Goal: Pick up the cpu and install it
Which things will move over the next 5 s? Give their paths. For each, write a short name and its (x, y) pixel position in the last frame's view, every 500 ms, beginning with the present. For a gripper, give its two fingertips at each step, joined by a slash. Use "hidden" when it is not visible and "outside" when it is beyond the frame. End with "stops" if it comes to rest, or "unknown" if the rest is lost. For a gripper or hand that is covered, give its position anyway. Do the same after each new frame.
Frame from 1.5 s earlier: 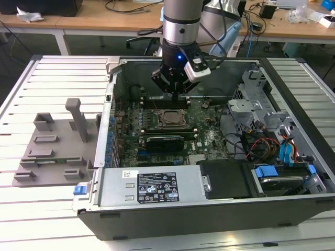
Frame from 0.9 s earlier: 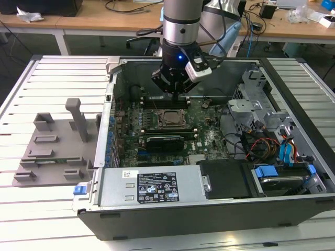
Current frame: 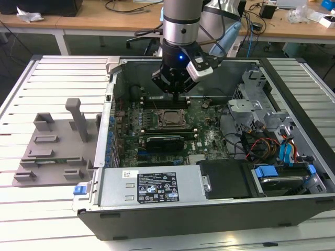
gripper: (174, 103)/(174, 103) (175, 103)/(174, 103) (175, 103)/(174, 103) (175, 103)/(174, 103) (174, 101)/(174, 101) (171, 101)/(171, 101) (164, 101)/(164, 101) (156, 101)/(155, 101) (147, 102)/(147, 102) (145, 100)/(145, 100) (153, 97)/(153, 97)

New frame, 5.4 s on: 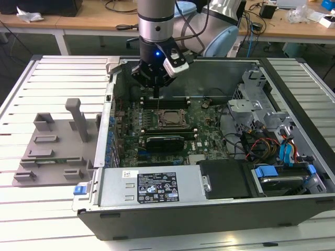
thin metal CPU socket lever: (159, 101) (169, 105) (169, 105) (169, 105) (169, 105) (169, 105) (169, 105) (169, 105) (170, 106) stops
gripper: (155, 97)/(155, 97) (158, 97)/(158, 97) (158, 96)/(158, 96) (161, 100)/(161, 100) (161, 102)/(161, 102) (161, 105)/(161, 105) (161, 105)/(161, 105) (162, 106)/(162, 106) (164, 107)/(164, 107) (168, 107)/(168, 107) (170, 108)/(170, 108)

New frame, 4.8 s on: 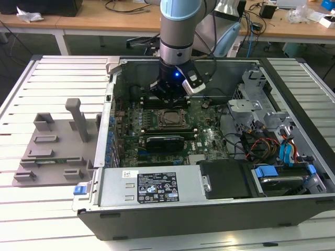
gripper: (169, 107)/(169, 108) (171, 108)/(171, 108) (173, 108)/(173, 108) (174, 108)/(174, 108) (174, 109)/(174, 109) (174, 110)/(174, 110) (175, 109)/(175, 110) (176, 109)/(175, 109) (176, 108)/(176, 108) (177, 112)/(176, 112) (177, 116)/(177, 116)

